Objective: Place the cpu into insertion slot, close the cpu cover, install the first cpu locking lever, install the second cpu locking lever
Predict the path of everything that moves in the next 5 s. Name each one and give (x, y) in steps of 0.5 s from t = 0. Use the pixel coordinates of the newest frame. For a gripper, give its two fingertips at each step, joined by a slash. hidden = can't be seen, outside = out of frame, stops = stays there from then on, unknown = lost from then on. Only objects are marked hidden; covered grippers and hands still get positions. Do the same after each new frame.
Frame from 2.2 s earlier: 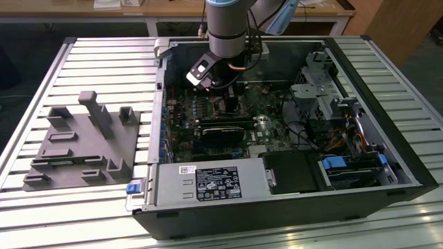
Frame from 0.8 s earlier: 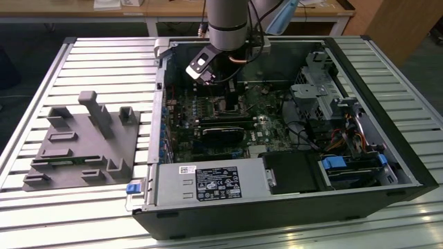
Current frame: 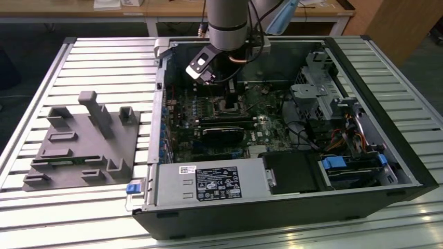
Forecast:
gripper: (231, 112)/(229, 100) (230, 110)/(229, 103) (230, 107)/(230, 106) (230, 107)/(230, 106) (231, 106)/(231, 106) (231, 106)/(231, 106) (231, 104)/(231, 104) stops

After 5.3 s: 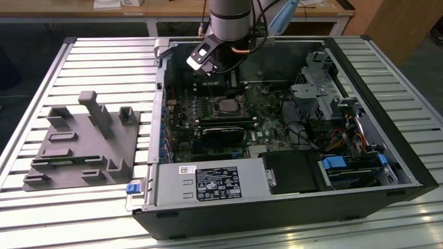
gripper: (232, 101)/(232, 101) (232, 100)/(232, 100) (232, 99)/(232, 99) (232, 97)/(232, 97) (232, 96)/(232, 96) (233, 94)/(233, 94) (233, 93)/(233, 93) (233, 93)/(233, 93) (235, 93)/(235, 93) (237, 93)/(237, 93) (239, 93)/(239, 93)

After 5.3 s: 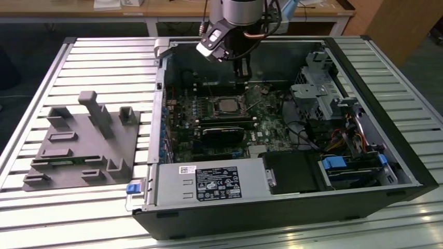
gripper: (241, 93)/(241, 93) (244, 93)/(244, 93) (249, 92)/(249, 92) (253, 92)/(253, 92) (257, 92)/(257, 92) (262, 92)/(262, 91) (268, 91)/(268, 91) (270, 92)/(270, 92) (270, 93)/(270, 93) stops

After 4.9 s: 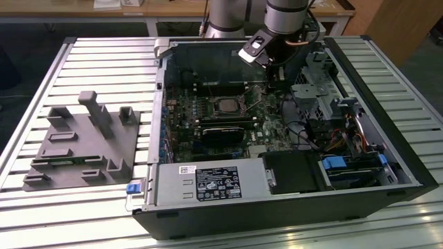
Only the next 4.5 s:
metal CPU socket cover: (253, 97) (253, 97) (253, 97) (253, 97) (252, 97) (251, 96) (250, 95) (247, 94) (245, 94) (244, 93)
gripper: (269, 95)/(269, 95) (268, 97)/(268, 97) (268, 98)/(268, 97) (267, 98)/(267, 97) (265, 98)/(265, 98) (262, 98)/(262, 98) (259, 98)/(259, 98) (256, 98)/(256, 98) (253, 99)/(253, 98) (249, 99)/(249, 99)

